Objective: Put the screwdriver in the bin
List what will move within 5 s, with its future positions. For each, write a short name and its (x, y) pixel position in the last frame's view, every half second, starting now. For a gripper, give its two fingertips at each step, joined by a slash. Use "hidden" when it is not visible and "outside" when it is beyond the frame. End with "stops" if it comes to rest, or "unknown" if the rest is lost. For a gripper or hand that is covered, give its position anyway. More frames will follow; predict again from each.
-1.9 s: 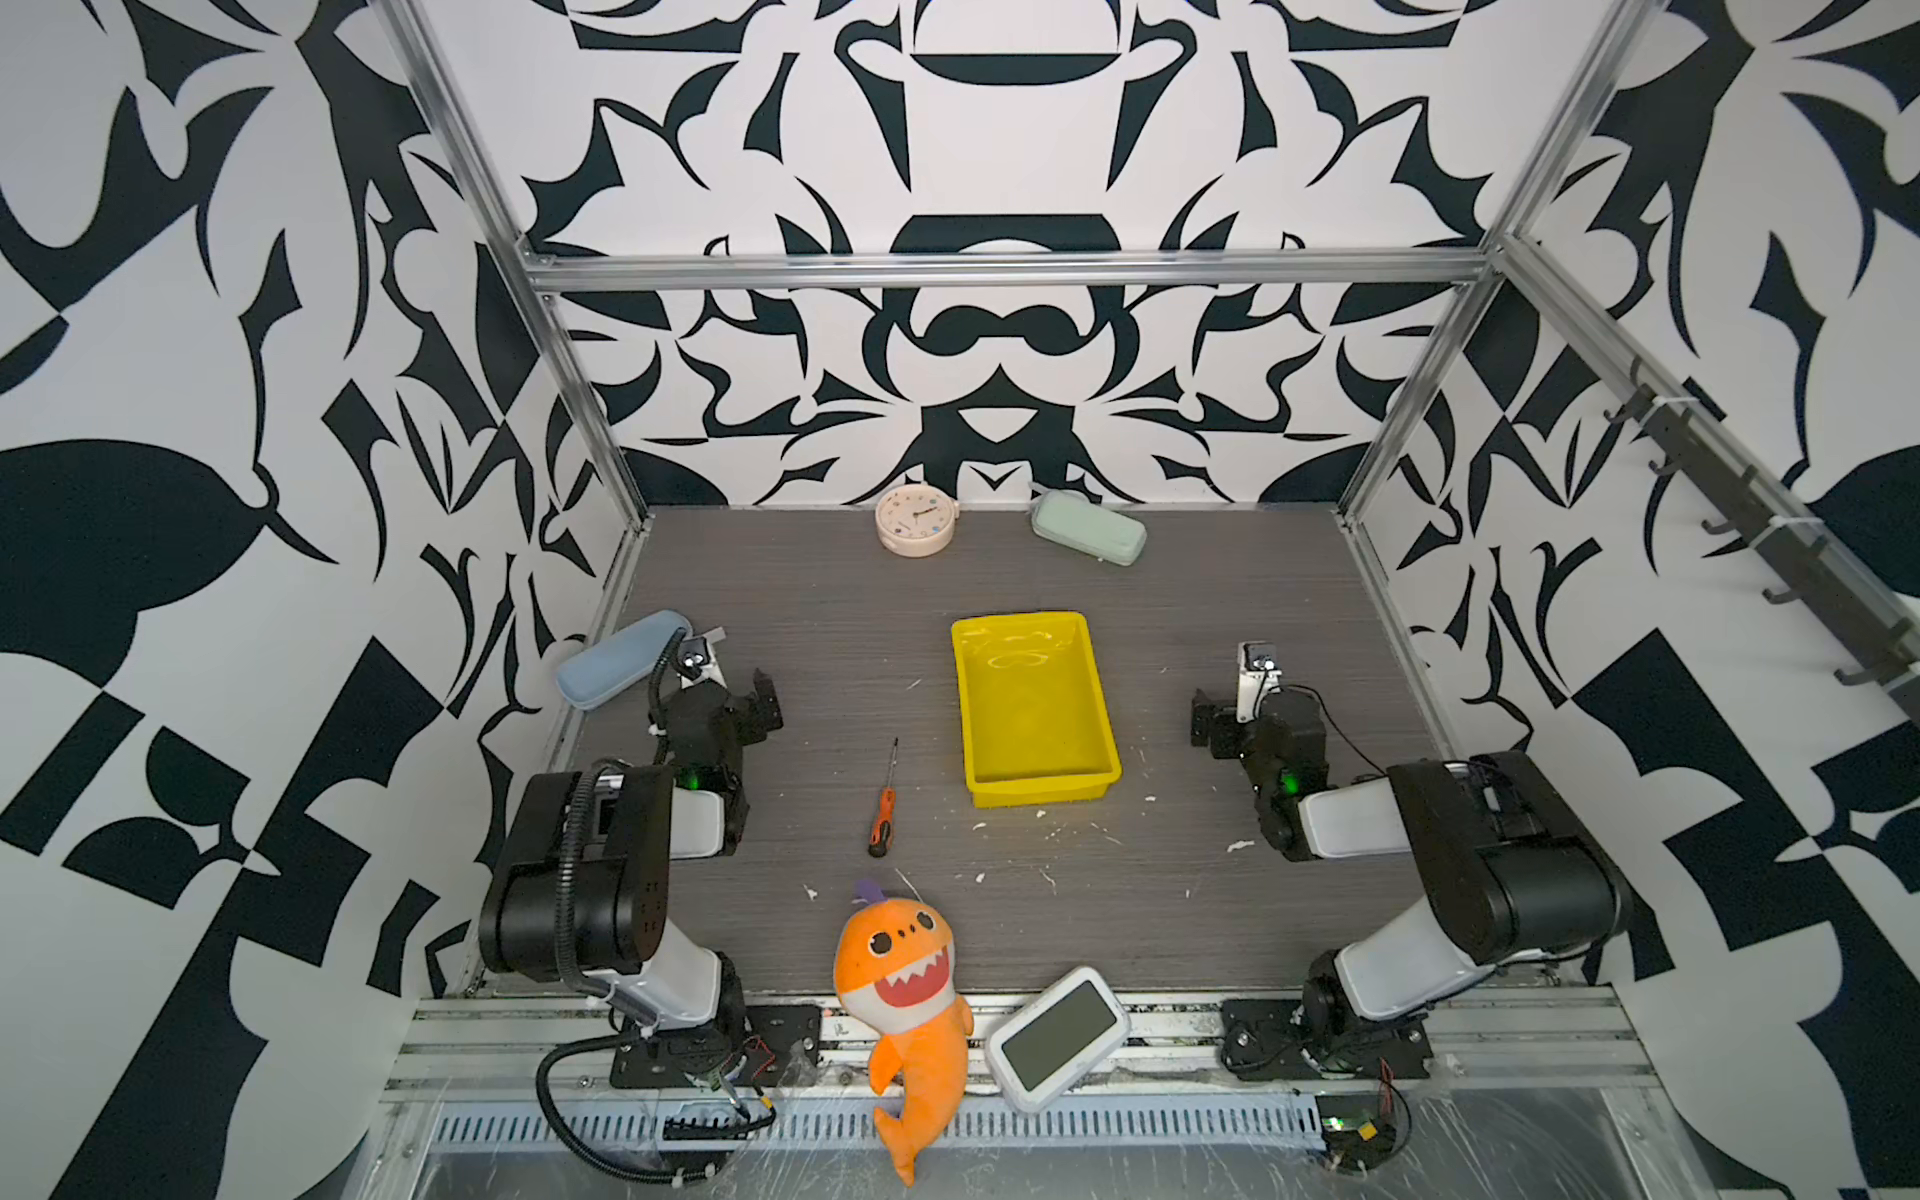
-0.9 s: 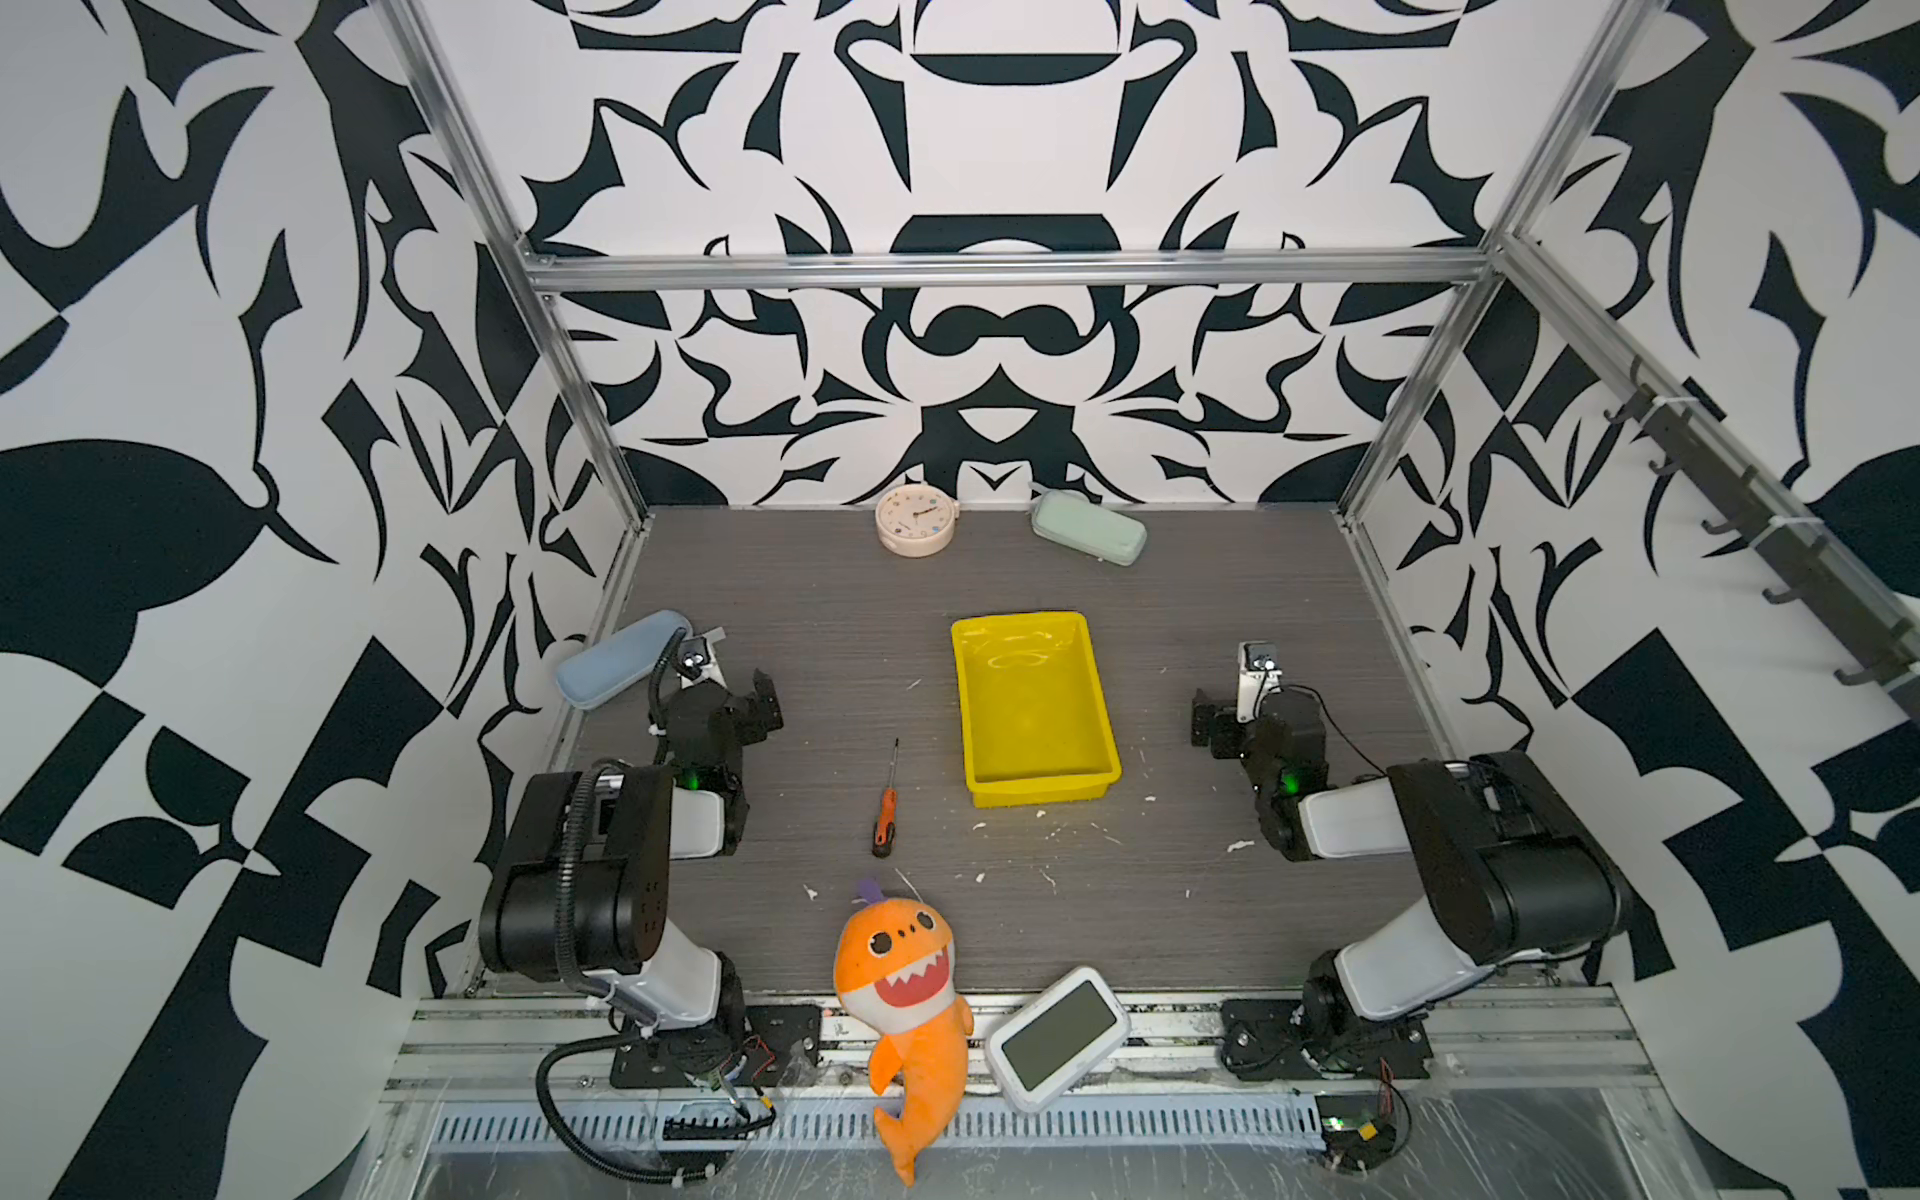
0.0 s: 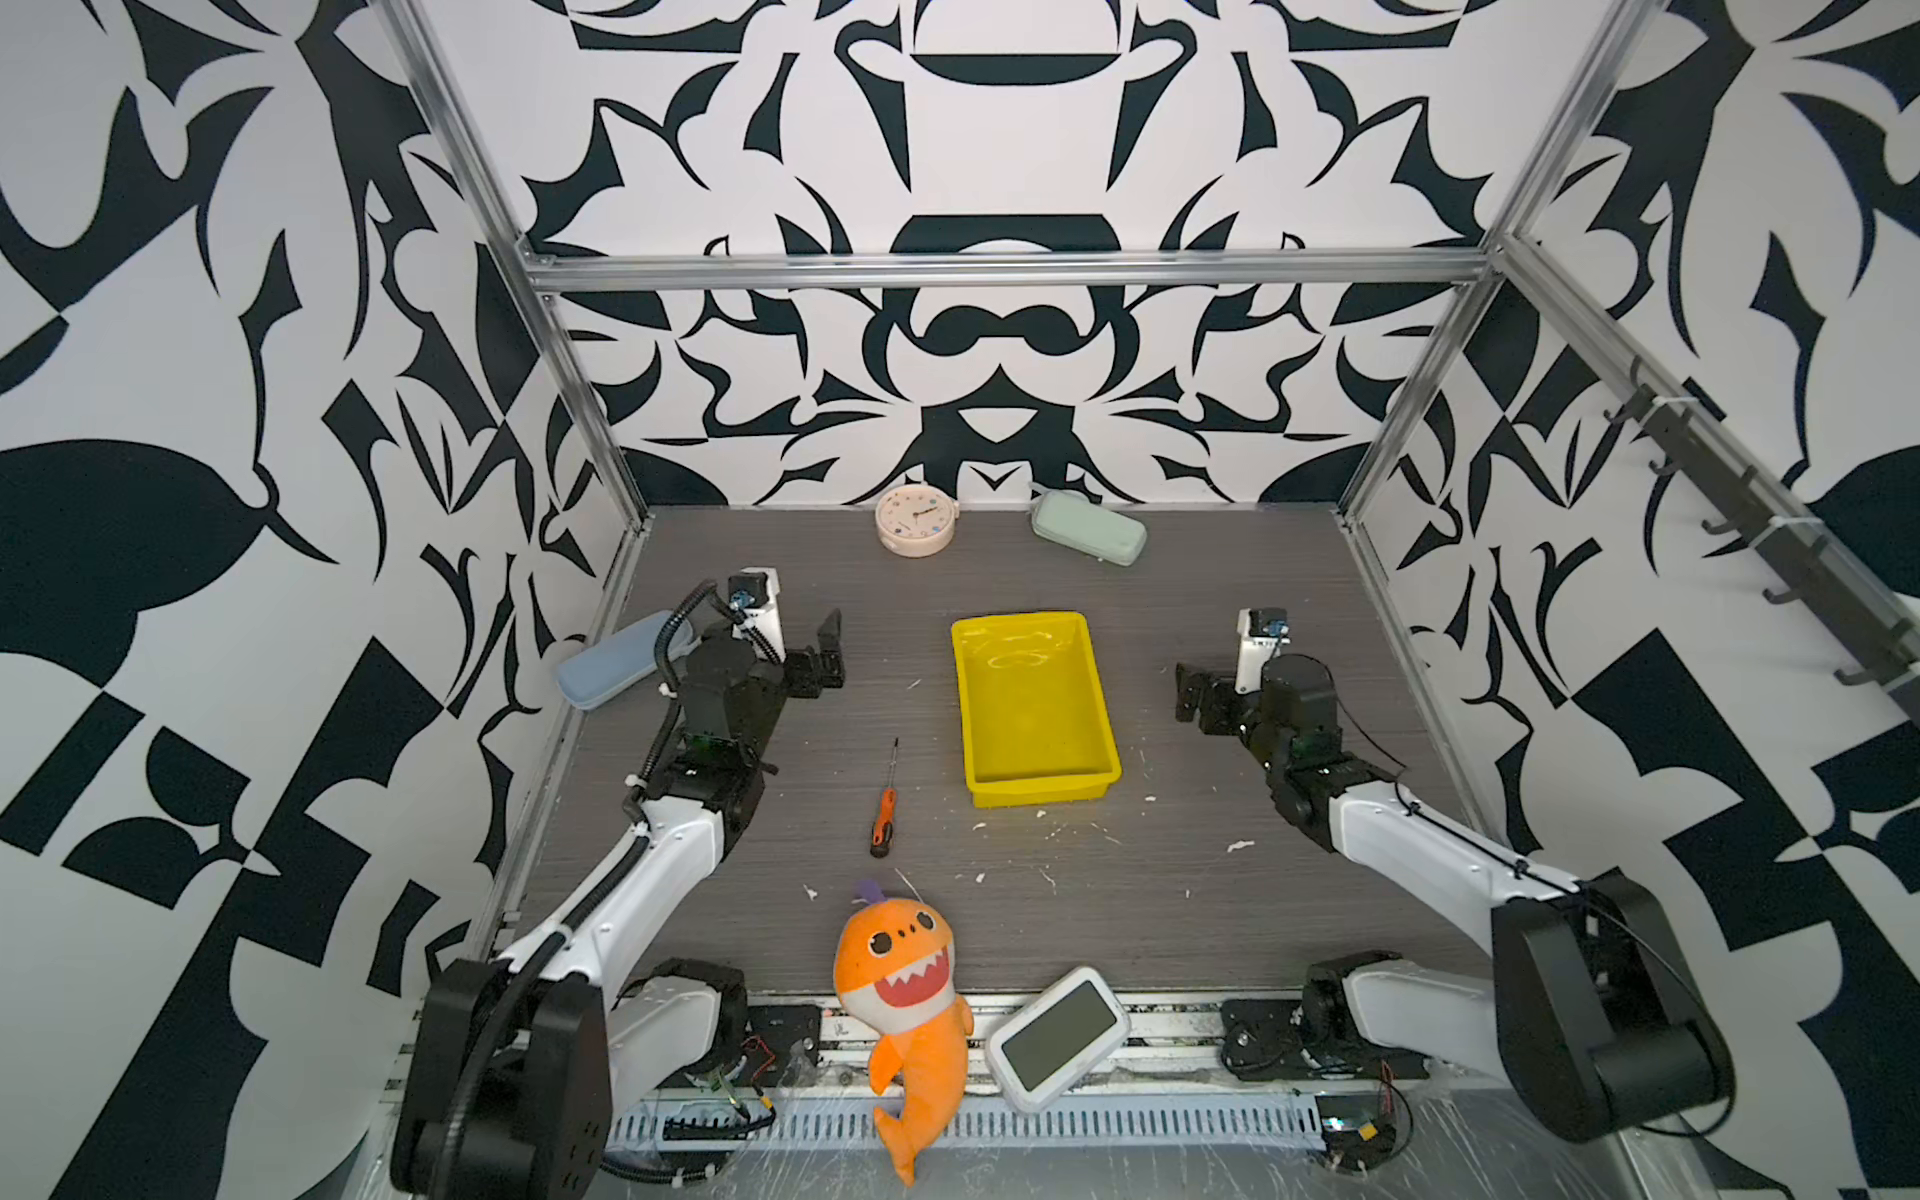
orange-handled screwdriver: (885, 804) (890, 804) (891, 804) (891, 804) (893, 804) (887, 807) (880, 778) (935, 731) (1044, 708) (1034, 719) (1029, 723)
left gripper: (738, 618)/(834, 615) (701, 631)/(771, 626) (771, 690)/(818, 689) (835, 768)/(872, 772) (874, 798)/(910, 798) (874, 795)/(904, 795) (868, 769)/(897, 769) (923, 725)/(951, 725) (1032, 702)/(1062, 702) (1020, 710)/(1055, 710) (950, 696)/(992, 697)
right gripper: (1182, 666)/(1272, 666) (1227, 716)/(1272, 692) (1193, 730)/(1216, 693) stops

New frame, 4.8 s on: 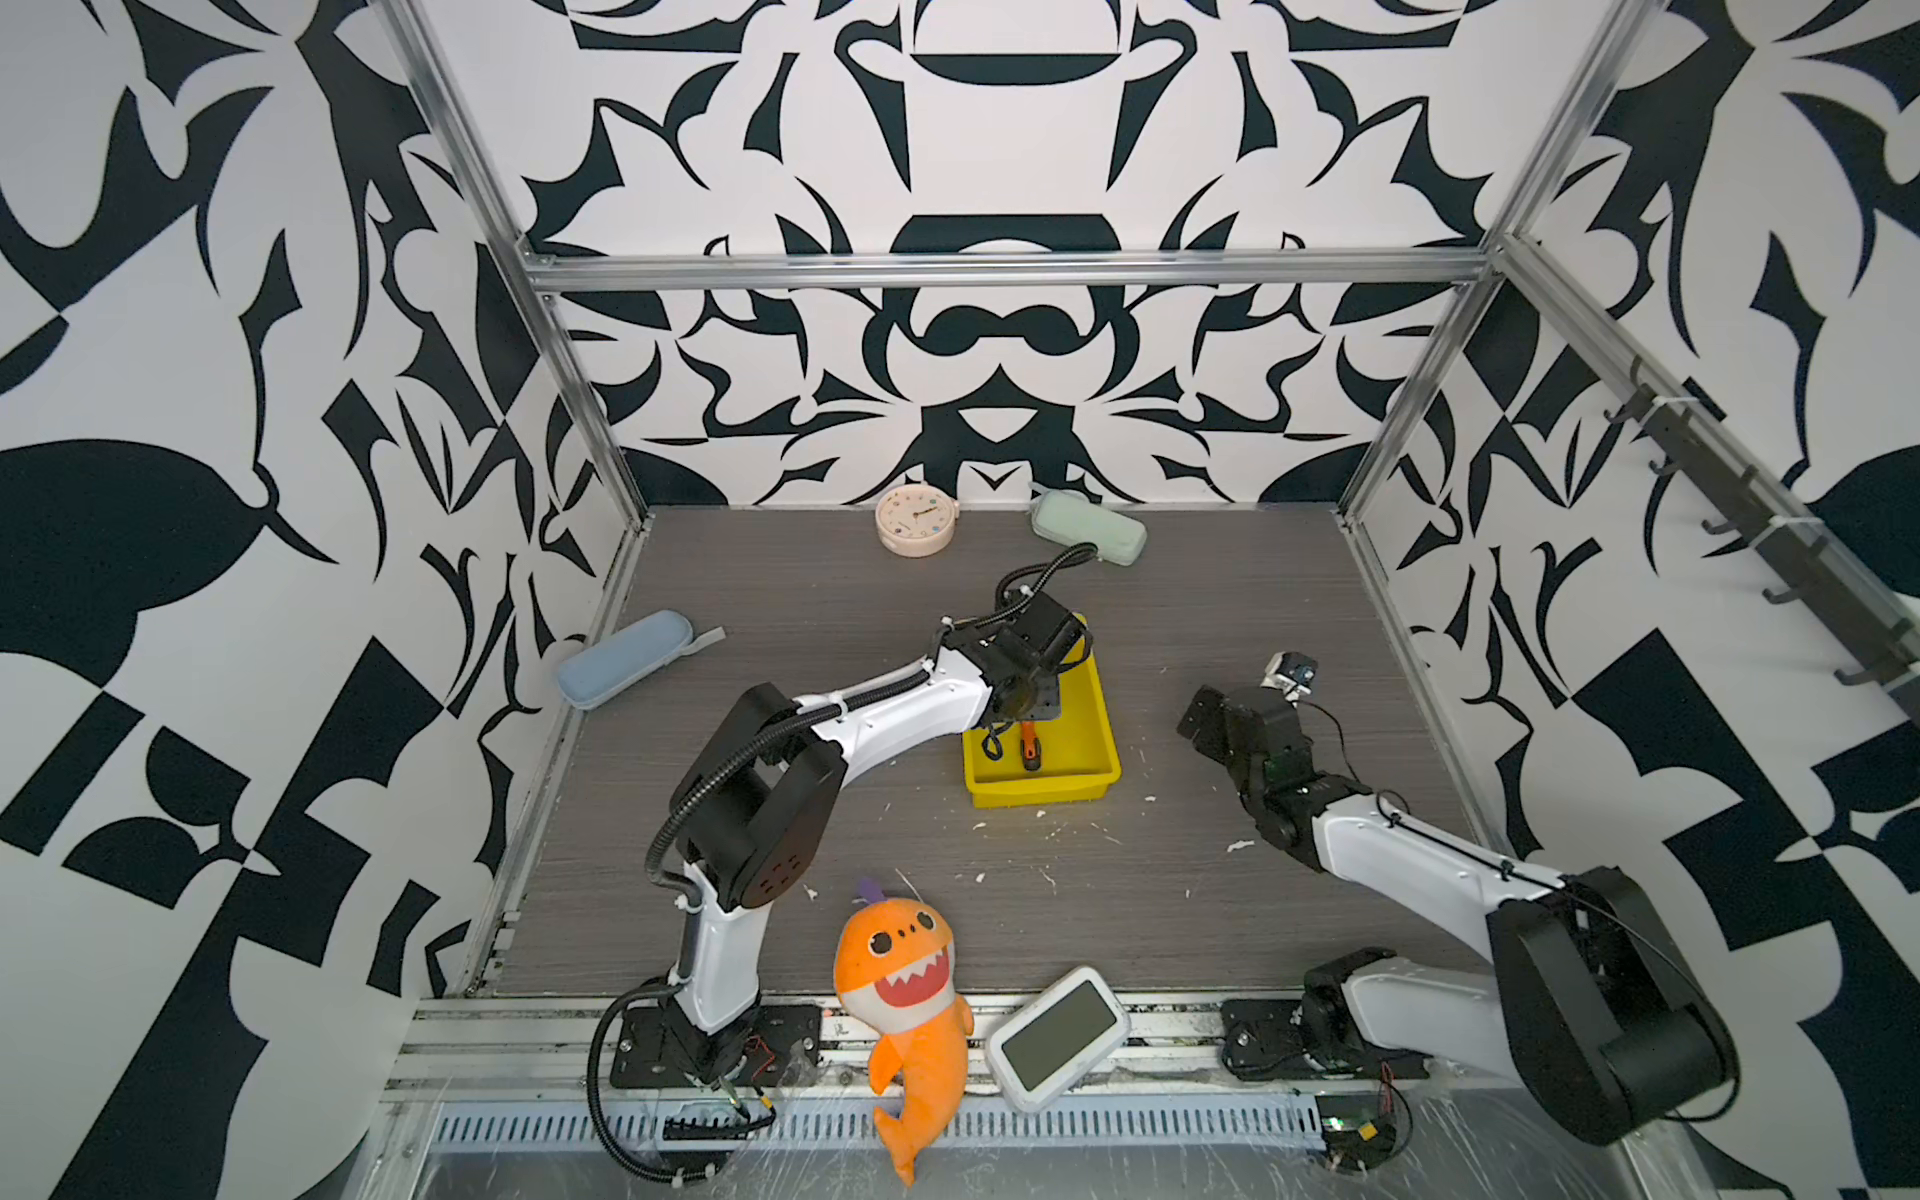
left gripper: (1014, 711)/(1053, 711) (852, 672)/(900, 675) (777, 702)/(828, 705) (774, 708)/(825, 711) (777, 708)/(828, 711) (780, 705)/(834, 708) (783, 696)/(837, 699) (768, 705)/(822, 711) (720, 687)/(810, 678) (717, 676)/(815, 681) (689, 672)/(780, 668)
right gripper: (1179, 729)/(1206, 690) (1182, 729)/(1209, 690) (1182, 732)/(1209, 693) (1203, 687)/(1230, 651) (1206, 663)/(1296, 666) (1197, 693)/(1296, 693) (1215, 681)/(1311, 684) (1200, 723)/(1302, 723) (1206, 684)/(1302, 684) stops

